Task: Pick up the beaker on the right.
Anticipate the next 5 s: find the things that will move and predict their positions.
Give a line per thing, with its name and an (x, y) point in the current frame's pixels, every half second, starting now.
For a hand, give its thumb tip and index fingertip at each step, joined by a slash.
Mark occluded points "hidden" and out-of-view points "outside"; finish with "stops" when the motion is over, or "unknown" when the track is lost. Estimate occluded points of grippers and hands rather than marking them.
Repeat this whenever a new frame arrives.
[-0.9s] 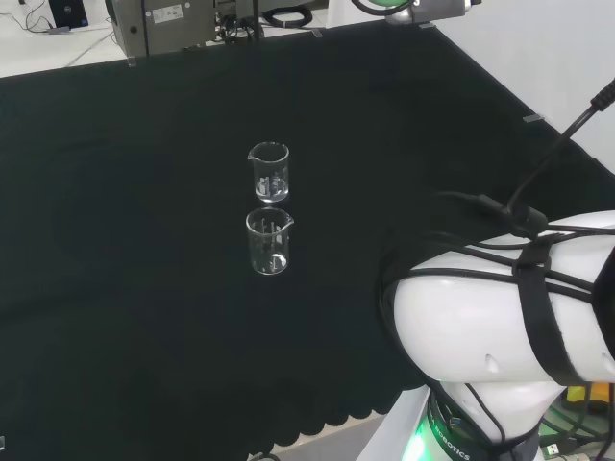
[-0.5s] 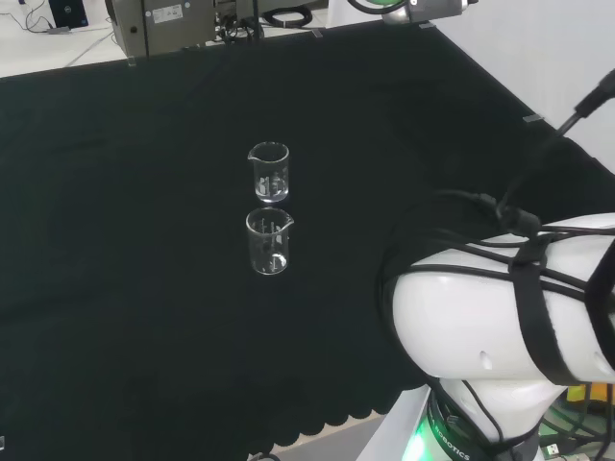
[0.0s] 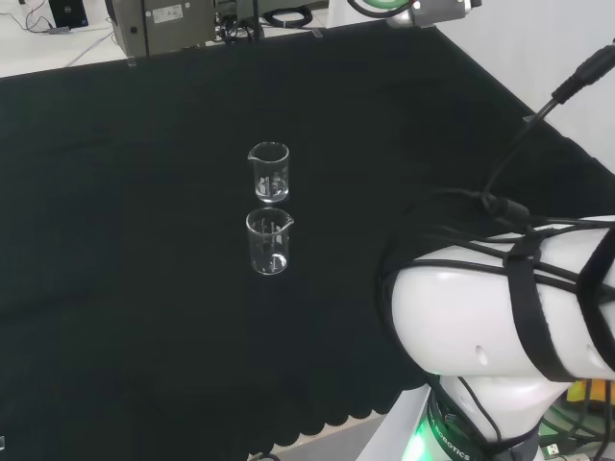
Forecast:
five-fingered robot hand: outside outside (313, 44)/(328, 8) (307, 78)/(321, 41) (301, 112)/(314, 74) (291, 139)/(298, 100) (285, 161)/(286, 121) (281, 166)/(283, 123) (276, 174)/(277, 128) (273, 177)/(273, 130) (269, 178)/(268, 131)

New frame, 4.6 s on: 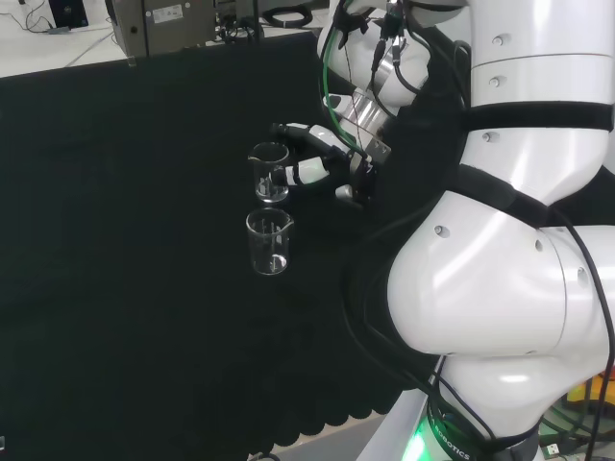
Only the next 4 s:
clear glass beaker: (270, 173) (270, 173) (270, 173) (270, 173) (270, 173) (270, 174) (268, 175) (271, 162) (278, 145)
five-fingered robot hand: (272, 178)/(273, 130) (269, 178)/(267, 131) (265, 179)/(260, 133) (263, 180)/(256, 134) (260, 181)/(255, 139) (257, 181)/(253, 148) (255, 182)/(253, 155) (255, 173)/(254, 146) (263, 158)/(260, 131)

